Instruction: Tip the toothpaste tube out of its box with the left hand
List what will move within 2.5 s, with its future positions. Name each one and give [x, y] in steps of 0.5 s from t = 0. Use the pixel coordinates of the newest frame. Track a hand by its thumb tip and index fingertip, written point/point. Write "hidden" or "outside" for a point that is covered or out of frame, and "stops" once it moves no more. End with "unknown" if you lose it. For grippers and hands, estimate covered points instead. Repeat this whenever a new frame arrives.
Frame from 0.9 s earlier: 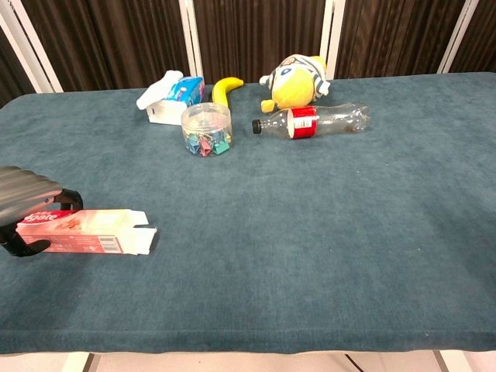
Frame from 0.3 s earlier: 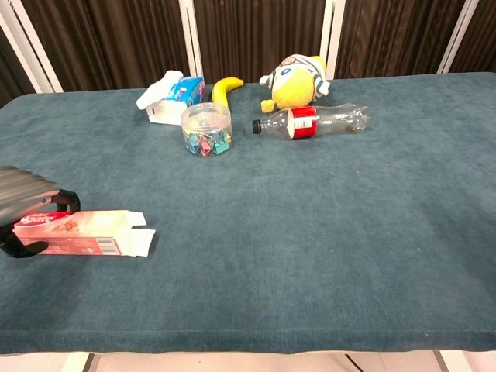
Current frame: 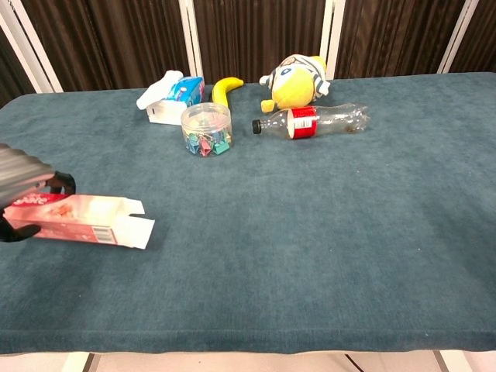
pink Colgate toothpaste box: [75, 219] [50, 175] [33, 160] [22, 77] [56, 148] [60, 213]
pink toothpaste tube: hidden hidden [102, 197] [101, 202] [100, 207] [100, 207]
left robot hand: [40, 228]/[70, 196] [1, 175]/[39, 148] [0, 161]/[26, 138] outside [2, 152]/[36, 120] [17, 215]/[65, 157]

